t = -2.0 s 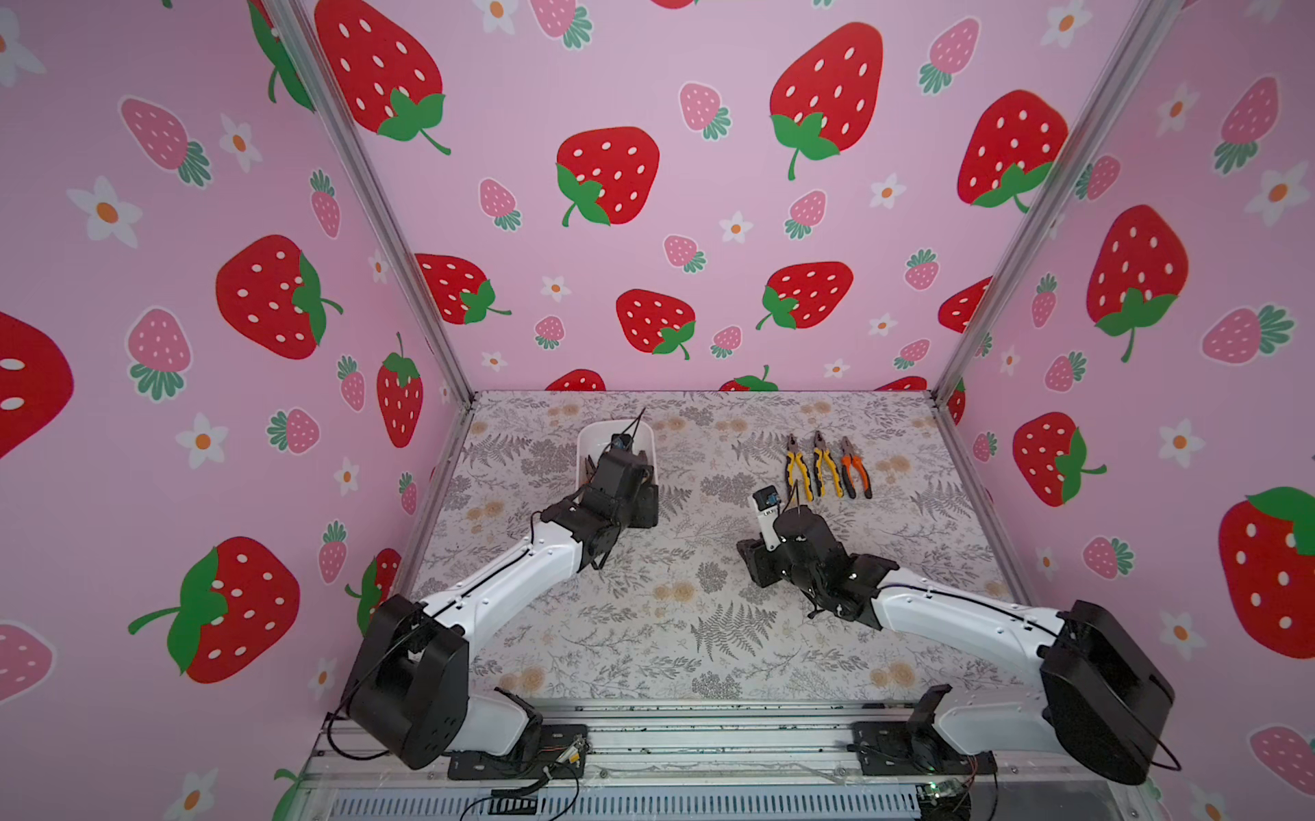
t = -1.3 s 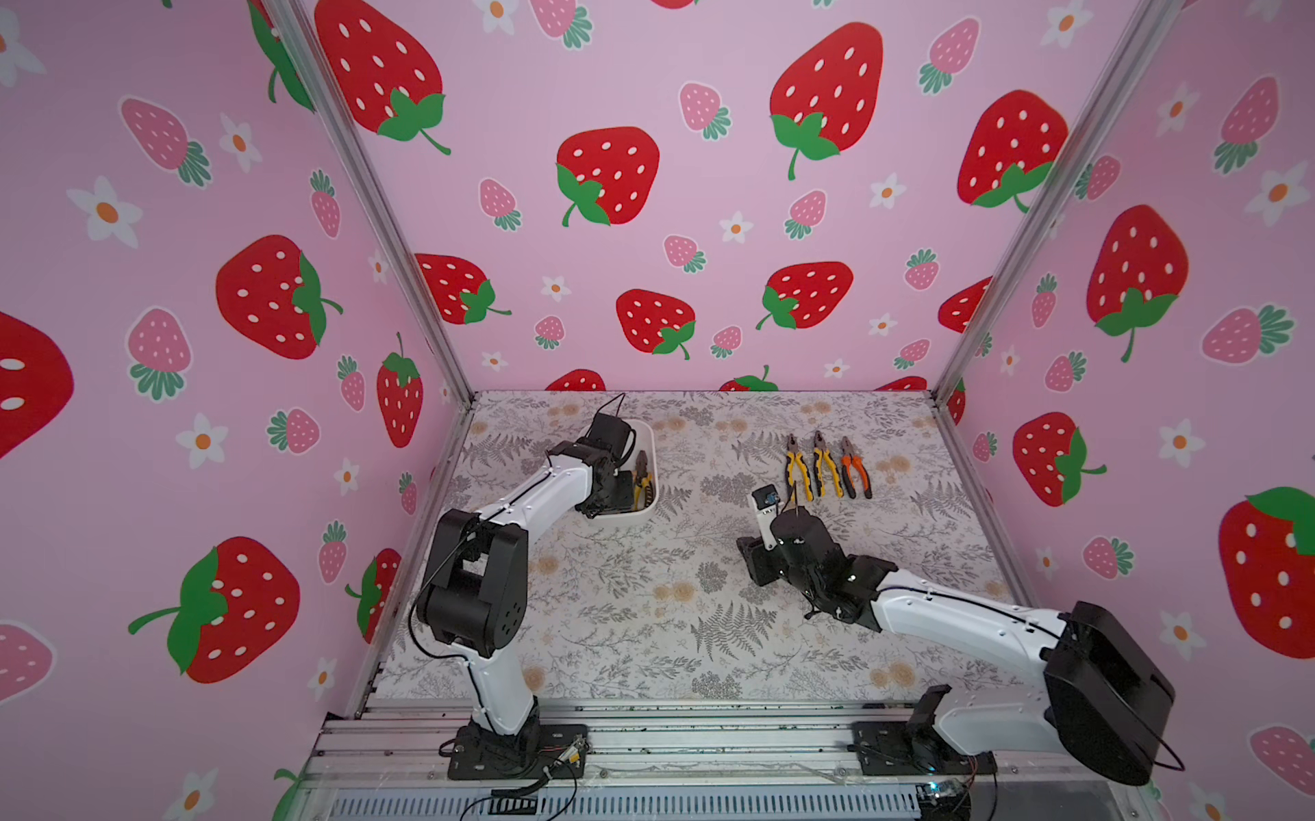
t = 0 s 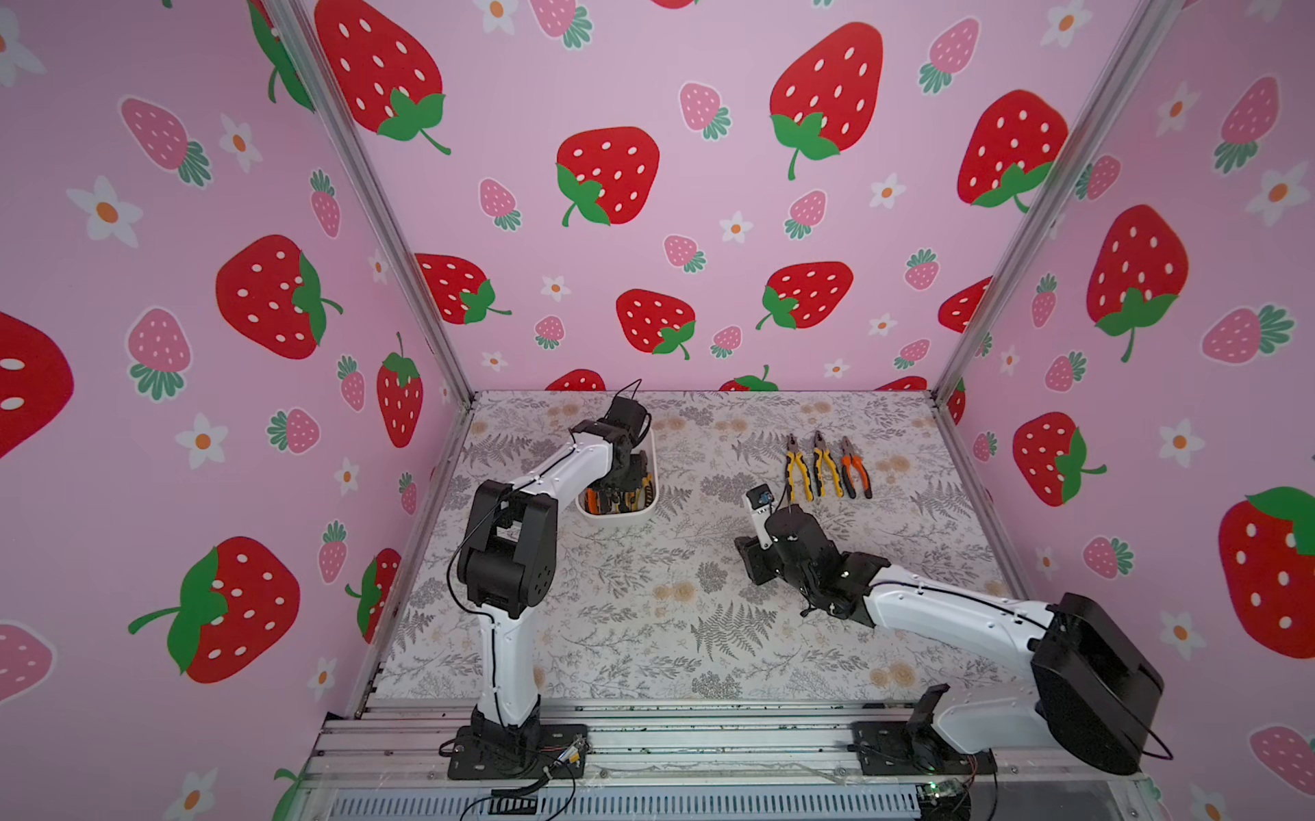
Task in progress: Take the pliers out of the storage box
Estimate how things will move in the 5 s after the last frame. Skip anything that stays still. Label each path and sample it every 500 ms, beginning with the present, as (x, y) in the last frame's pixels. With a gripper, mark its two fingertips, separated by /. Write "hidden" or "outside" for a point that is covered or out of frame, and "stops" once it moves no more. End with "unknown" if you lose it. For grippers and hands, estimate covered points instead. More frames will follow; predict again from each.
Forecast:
orange-handled long-nose pliers: (635, 478) (635, 478) hidden hidden hidden hidden (666, 513) (671, 518) (676, 525) stops
robot's left gripper: (607, 484)/(626, 484) (610, 489)/(626, 490) (609, 492)/(629, 491) (606, 519)/(622, 515) (604, 522)/(610, 520) (607, 487)/(613, 486) (630, 523)/(637, 525) (630, 545)/(637, 547) stops
robot's right gripper: (734, 545)/(756, 535) (734, 545)/(756, 535) (734, 545)/(756, 535) (733, 545)/(757, 533) (732, 545)/(757, 533) (733, 545)/(757, 533) (725, 550)/(759, 532) (740, 507)/(765, 504) (700, 476)/(734, 485) (682, 485)/(710, 495) (665, 496)/(692, 505)

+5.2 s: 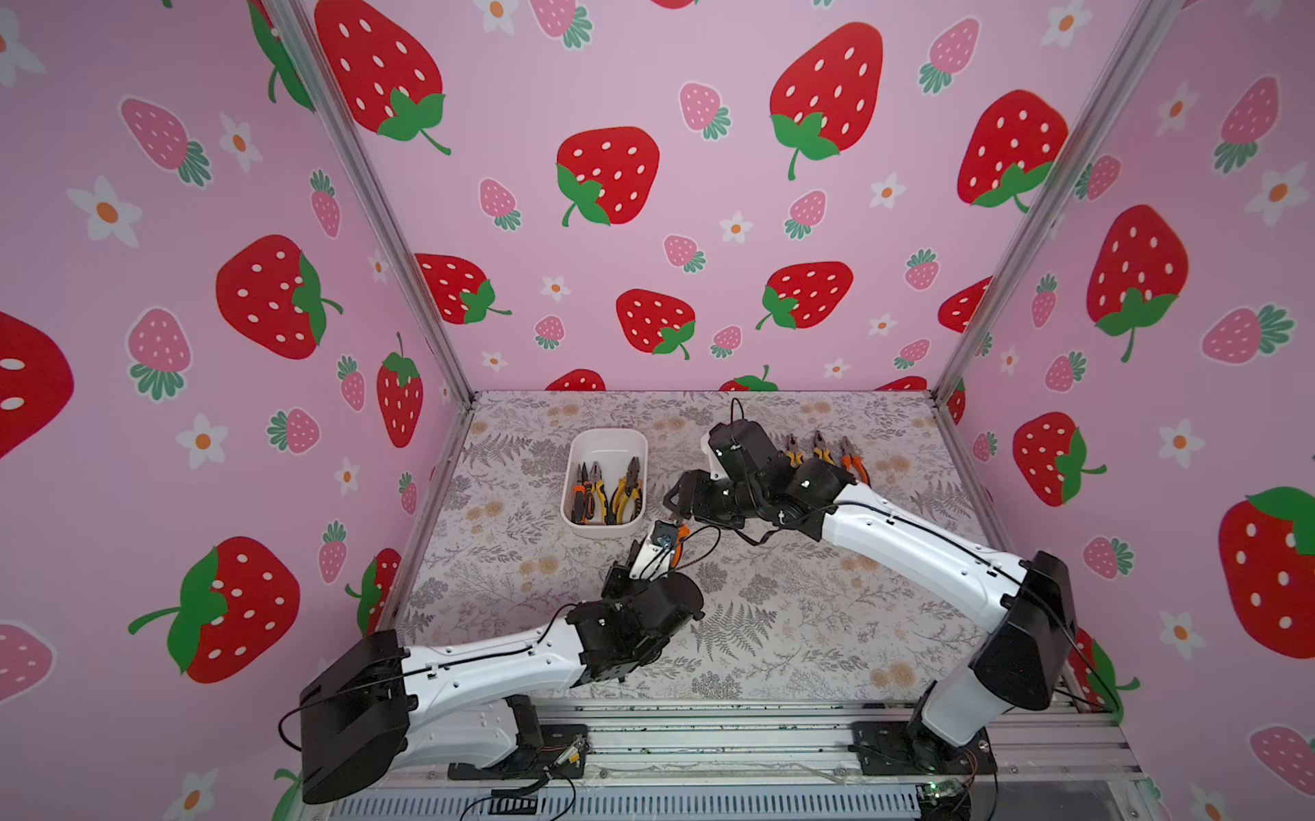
orange-handled long-nose pliers: (676, 532) (676, 532) (676, 532) (676, 532) (676, 531) (674, 530) (690, 525) (736, 502) (768, 481) stops
robot's right gripper: (661, 503)/(686, 511) (664, 515)/(678, 520) (662, 512)/(683, 520) (670, 498)/(688, 505) (668, 505)/(682, 511) (670, 507)/(678, 510) (683, 500)/(692, 502) (759, 464)/(768, 466) (761, 459)/(769, 460) stops

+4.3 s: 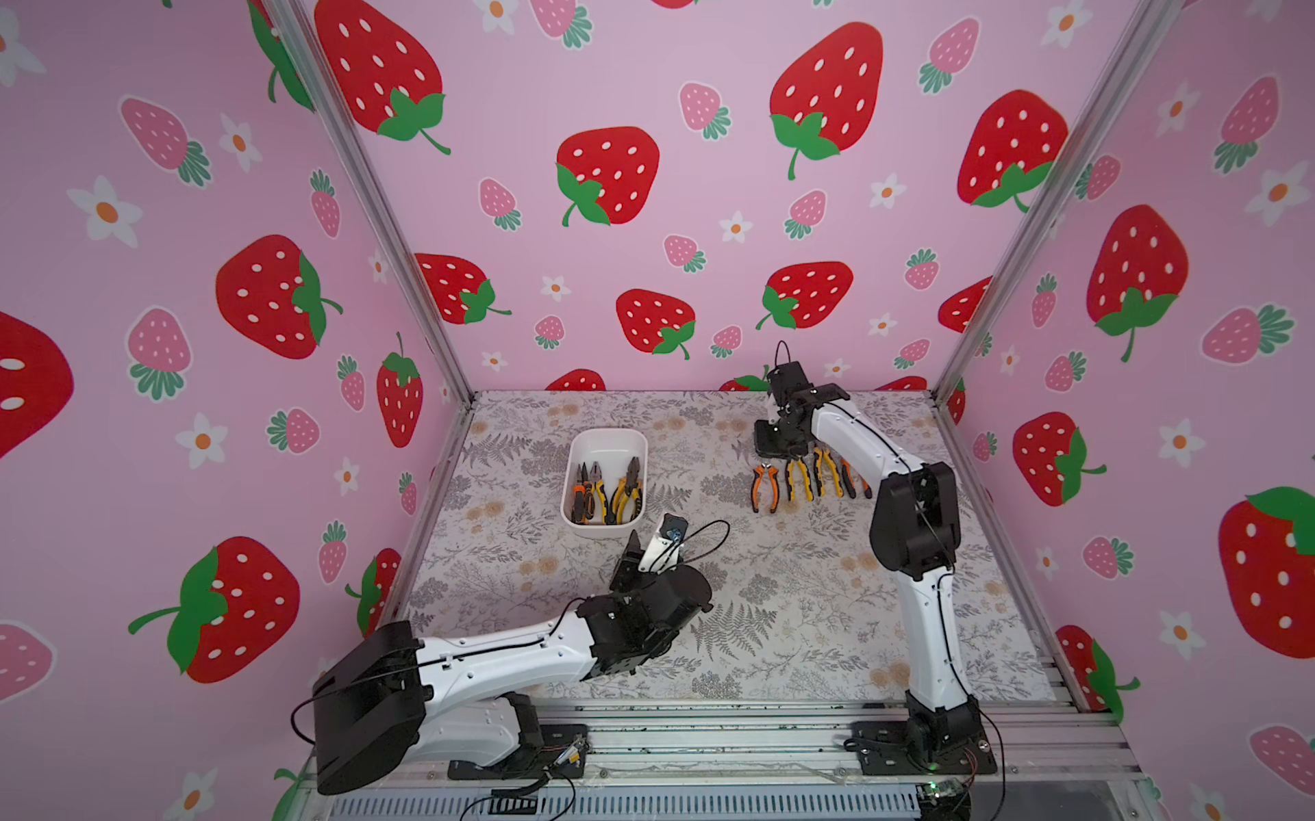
robot's left gripper: (636, 533)/(662, 541) (635, 530)/(661, 537) (636, 529)/(661, 536) (635, 528)/(661, 535) (635, 528)/(661, 535) (634, 527)/(660, 533) (633, 527)/(659, 533) (633, 527)/(659, 533) (627, 525)/(652, 530) (584, 494)/(606, 493) (579, 517)/(594, 517)
robot's right gripper: (759, 451)/(767, 452) (758, 449)/(766, 450) (762, 447)/(769, 448) (763, 448)/(770, 449) (759, 448)/(766, 450) (759, 448)/(765, 450) (754, 447)/(769, 451) (764, 444)/(783, 448) (793, 454)/(813, 458) (773, 550)/(794, 547) (768, 546)/(789, 543)

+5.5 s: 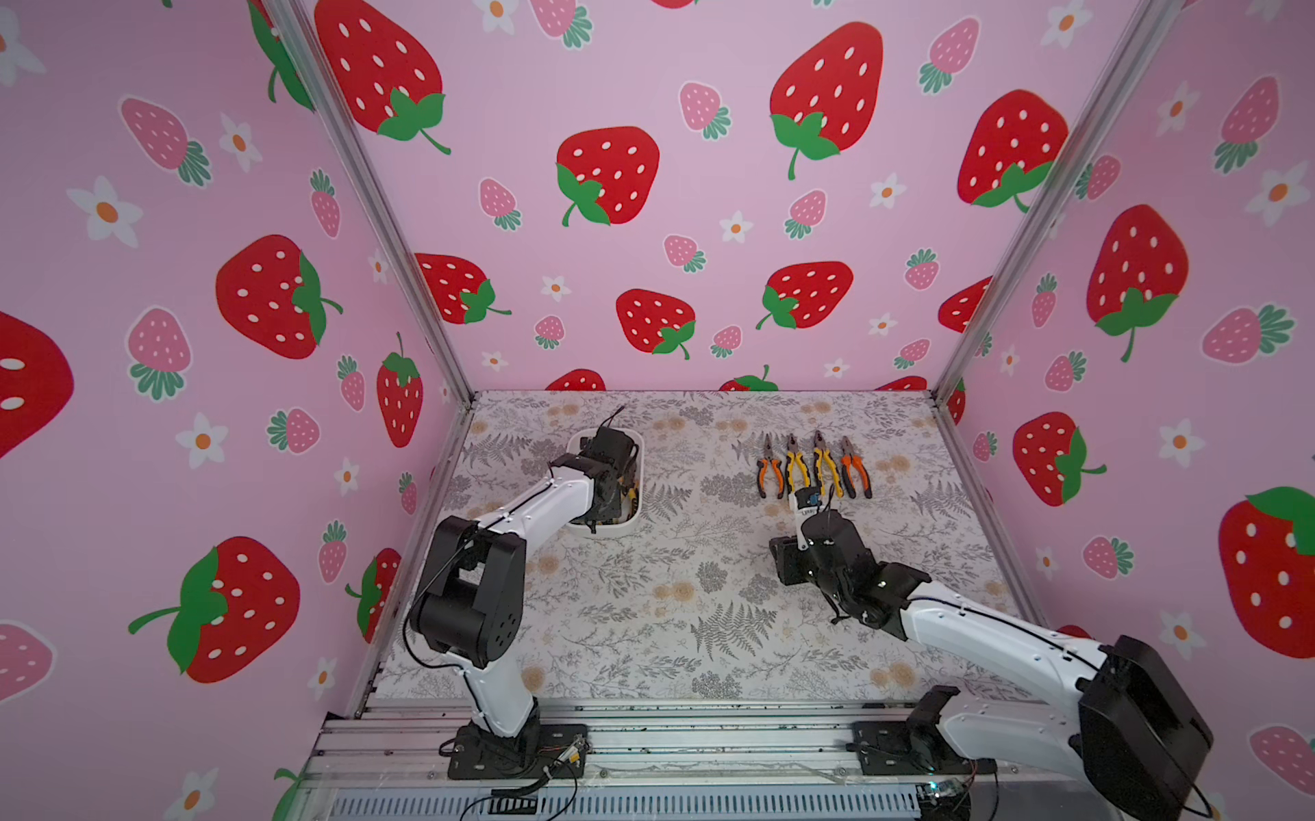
orange and gray pliers: hidden hidden (606, 493) (604, 493) (602, 493) (602, 493) hidden hidden (617, 487) (629, 522) (637, 539)
robot's left gripper: (584, 509)/(591, 508) (587, 482)/(596, 481) (613, 507)/(619, 504) (609, 508)/(616, 503) (595, 517)/(612, 510) (595, 502)/(613, 503) (587, 512)/(596, 514) (586, 506)/(593, 507) (581, 509)/(588, 509) (599, 562)/(606, 562) (614, 567)/(621, 567)
robot's right gripper: (767, 546)/(788, 543) (763, 541)/(784, 538) (763, 542)/(784, 539) (763, 542)/(784, 539) (763, 542)/(784, 539) (763, 542)/(784, 539) (764, 541)/(784, 538) (764, 541)/(784, 538) (763, 541)/(784, 538) (724, 544)/(744, 540) (672, 543)/(691, 540)

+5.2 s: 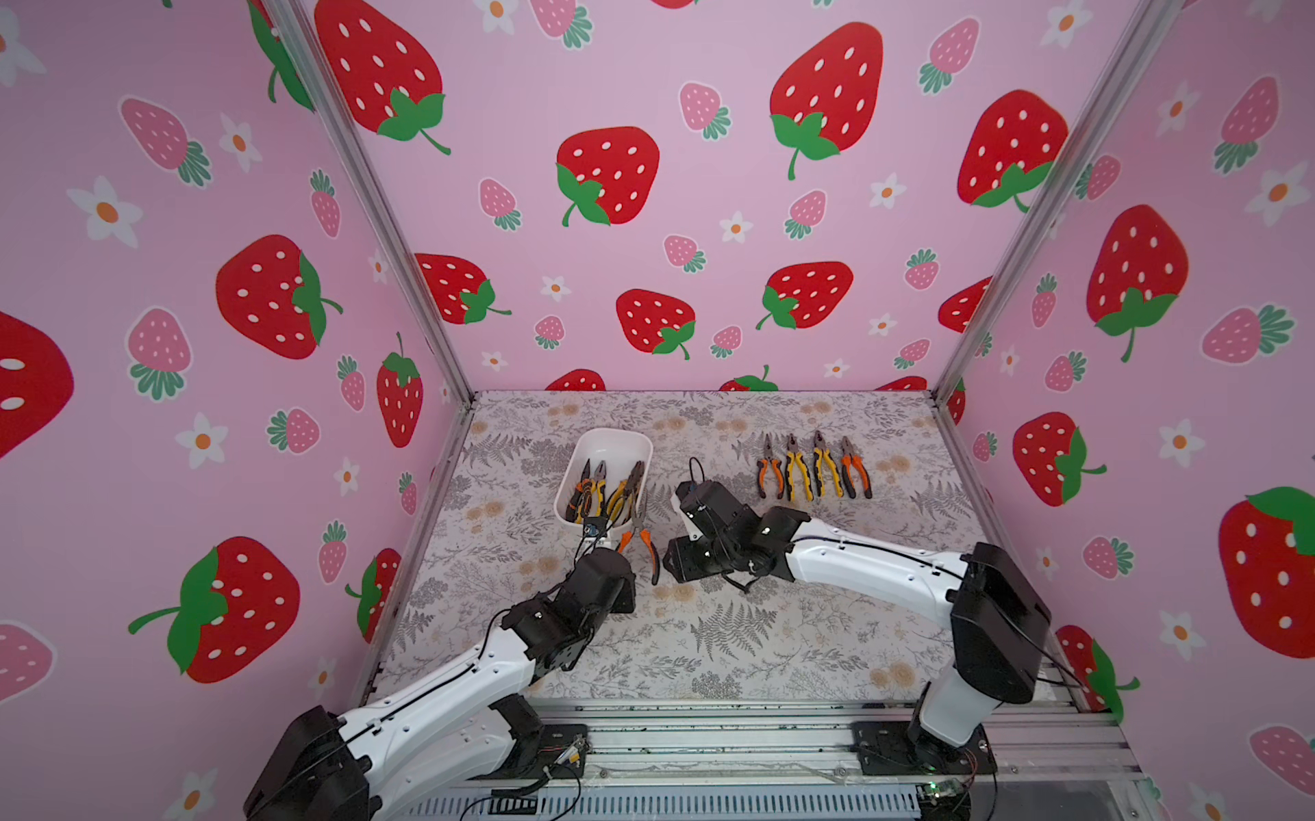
orange and gray pliers: (639, 542) (633, 544) (635, 544) (641, 542) (648, 541) (654, 539) (663, 538) (740, 523) (813, 492) (771, 470) (749, 466)
robot's left gripper: (615, 568)/(622, 568) (614, 567)/(621, 567) (616, 569)/(623, 569) (618, 569)/(625, 570) (626, 566)/(633, 567) (632, 561)/(639, 562) (631, 562)/(638, 563) (624, 552)/(656, 556) stops
robot's right gripper: (662, 565)/(682, 560) (651, 569)/(672, 564) (640, 480)/(666, 479) (636, 495)/(662, 498) (645, 520)/(665, 525) (649, 524)/(664, 529) (656, 524)/(666, 528) (727, 488)/(737, 490) (817, 472)/(827, 473) (757, 451)/(765, 452) (725, 446)/(733, 446)

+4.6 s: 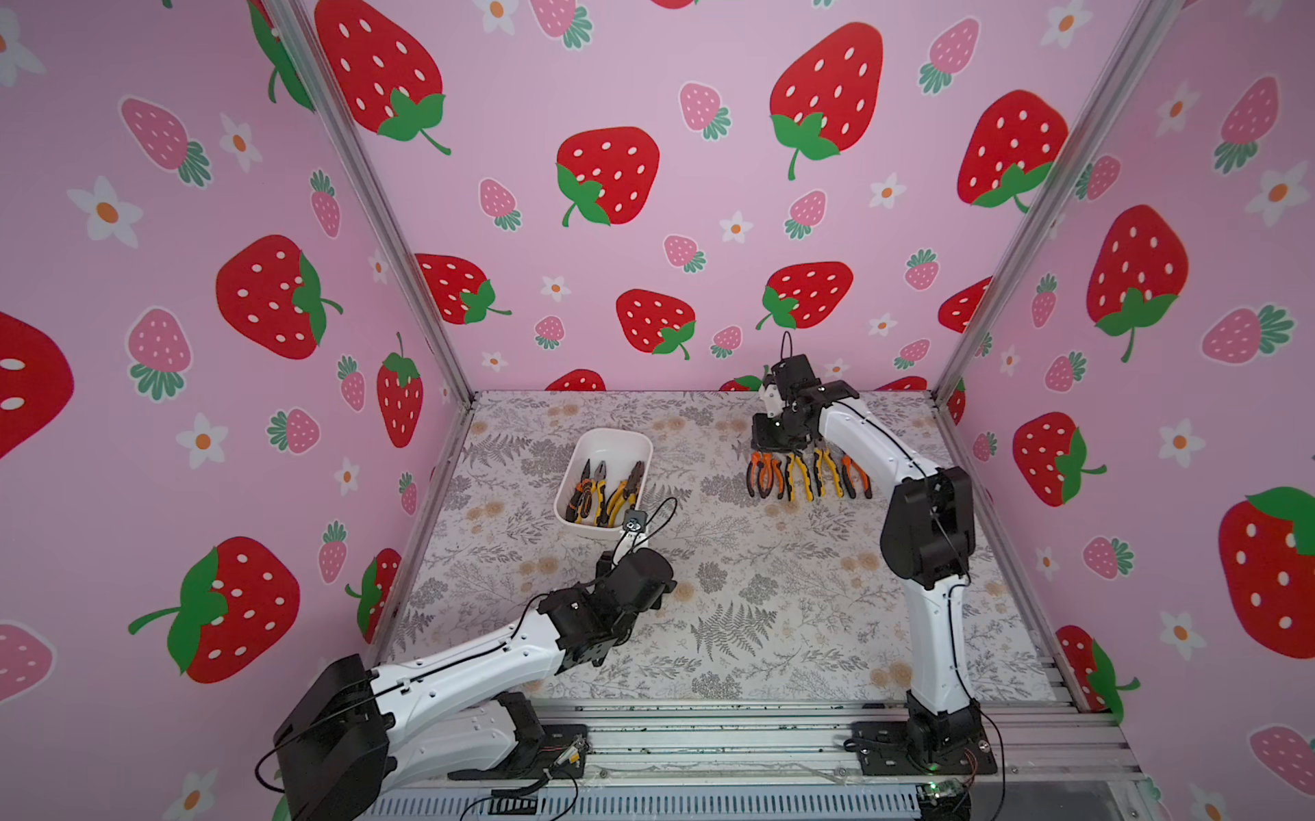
orange and gray pliers: (762, 466) (746, 466) stops

